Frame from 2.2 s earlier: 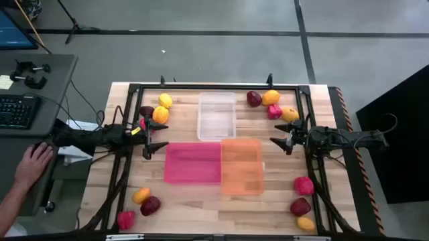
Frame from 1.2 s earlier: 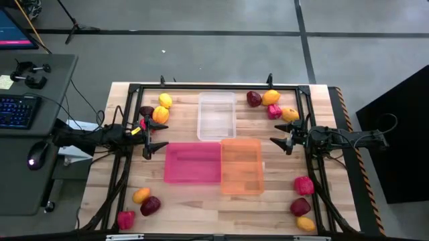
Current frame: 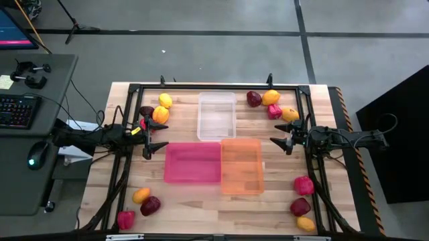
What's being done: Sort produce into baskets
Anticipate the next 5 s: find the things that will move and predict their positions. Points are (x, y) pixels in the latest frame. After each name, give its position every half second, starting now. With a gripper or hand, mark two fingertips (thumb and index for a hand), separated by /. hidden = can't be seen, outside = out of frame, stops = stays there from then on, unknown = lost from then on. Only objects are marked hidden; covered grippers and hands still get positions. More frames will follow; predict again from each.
robot's right gripper: (270, 138)/(274, 127) (270, 138)/(274, 127) (270, 138)/(274, 127) (270, 136)/(274, 127) (286, 107)/(281, 108) (264, 105)/(267, 105) (257, 110)/(268, 104) (283, 109)/(300, 107) (284, 119)/(298, 111) (281, 119)/(293, 110) (288, 119)/(296, 112)

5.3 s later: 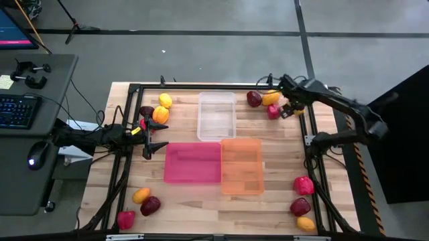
small yellow mango: (293, 110) (245, 102) (223, 106) (218, 111) (209, 126) (209, 127) stops
robot's left gripper: (169, 128)/(169, 142) (169, 128)/(169, 142) (169, 128)/(169, 142) (168, 127)/(168, 141) (159, 111)/(157, 121) (162, 109)/(172, 115) (159, 103)/(172, 103) (159, 96)/(172, 94) (156, 102)/(168, 99) (154, 98)/(166, 94) (159, 100)/(170, 94)
robot's right gripper: (288, 110)/(298, 105) (233, 110)/(239, 108) (215, 110)/(222, 106) (214, 113)/(223, 108) (213, 101)/(224, 96) (221, 96)/(232, 88) (244, 95)/(254, 85) (249, 98)/(260, 90) stops

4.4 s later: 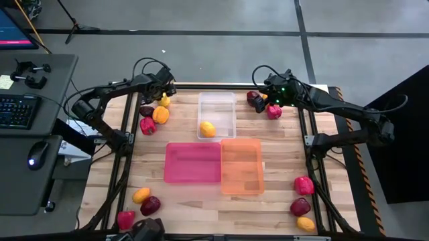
yellow lemon: (164, 100) (165, 99) (168, 101) (170, 102) (169, 102) (168, 103) (169, 105) (172, 107) (179, 109) stops
hand on the right: outside outside outside outside (143, 238)/(135, 225) (148, 238)/(142, 223) (156, 236)/(151, 220) (160, 237)/(156, 221) (161, 239)/(156, 226) outside outside
robot's left gripper: (154, 99)/(166, 95) (159, 99)/(170, 93) (160, 96)/(172, 92) (166, 89)/(178, 89) (163, 92)/(169, 103) (168, 92)/(165, 104) (168, 93)/(162, 104) (176, 94)/(168, 104) (175, 99)/(172, 103) (172, 93)/(171, 97) (167, 94)/(174, 101)

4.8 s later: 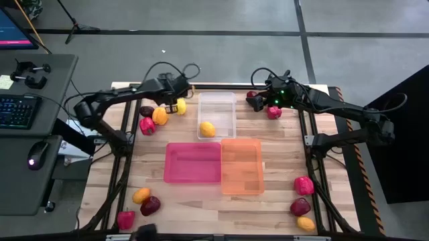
yellow lemon: (180, 106) (180, 107) (180, 107) (182, 108) (180, 98) (197, 108) (215, 117) (219, 119) (219, 123) (221, 124) (222, 124)
robot's left gripper: (170, 88)/(171, 95) (173, 97)/(183, 100) (173, 103)/(184, 103) (176, 108)/(186, 108) (177, 95)/(187, 97) (211, 109)/(218, 114) (210, 117)/(218, 123) (218, 107)/(225, 115) (207, 104)/(216, 113) (173, 85)/(185, 94) (165, 88)/(177, 98)
robot's right gripper: (246, 99)/(258, 94) (246, 99)/(258, 94) (248, 101)/(260, 95) (248, 101)/(260, 96) (249, 100)/(261, 95) (250, 98)/(263, 93) (252, 96)/(265, 92) (256, 96)/(269, 92) (266, 94)/(281, 96) (268, 90)/(281, 96) (264, 95)/(275, 103)

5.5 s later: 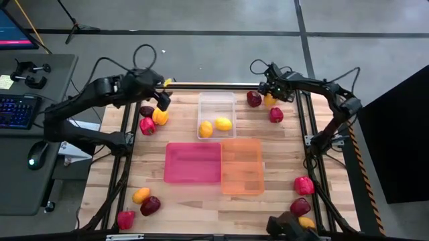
large yellow mango: (271, 98) (256, 96) (245, 97) (234, 97) (223, 102) (217, 107) (217, 104) stops
yellow bell pepper: (160, 116) (160, 116) (160, 116) (160, 116) (160, 116) (160, 116) (160, 116) (160, 116) (160, 118) (164, 115) (176, 104)
robot's left gripper: (159, 81)/(171, 91) (171, 86)/(180, 98) (181, 94)/(188, 103) (177, 99)/(180, 108) (177, 103)/(179, 113) (176, 100)/(185, 108) (156, 110)/(170, 115) (154, 109)/(167, 111) (155, 114)/(168, 117) (161, 114)/(171, 118) (180, 87)/(190, 91)
robot's right gripper: (265, 94)/(276, 98) (248, 97)/(257, 94) (219, 104)/(227, 100) (222, 98)/(231, 96) (218, 98)/(229, 95) (225, 83)/(235, 80) (238, 88)/(249, 84) stops

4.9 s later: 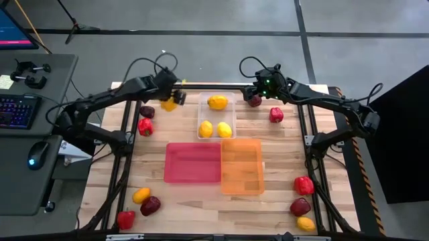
yellow bell pepper: (169, 102) (203, 110) (211, 112) (225, 114) stops
small yellow mango: (141, 195) (141, 195) (141, 195) (141, 195) (141, 195) (141, 195) (141, 194) (141, 189) (141, 189) (158, 168) (182, 137)
robot's left gripper: (170, 92)/(180, 95) (209, 98)/(216, 105) (217, 100)/(225, 108) (211, 105)/(219, 116) (185, 130)/(194, 146) (143, 168)/(152, 184) (137, 181)/(144, 197) (136, 179)/(143, 194) (135, 181)/(140, 191) (155, 167)/(160, 177) (204, 113)/(210, 120)
robot's right gripper: (239, 88)/(252, 84) (243, 81)/(255, 78) (251, 85)/(263, 81) (253, 89)/(266, 84) (249, 103)/(258, 93) (243, 121)/(249, 110) (241, 124)/(250, 116) (241, 125)/(250, 116) (241, 125)/(250, 116) (248, 113)/(257, 104) (254, 102)/(264, 93)

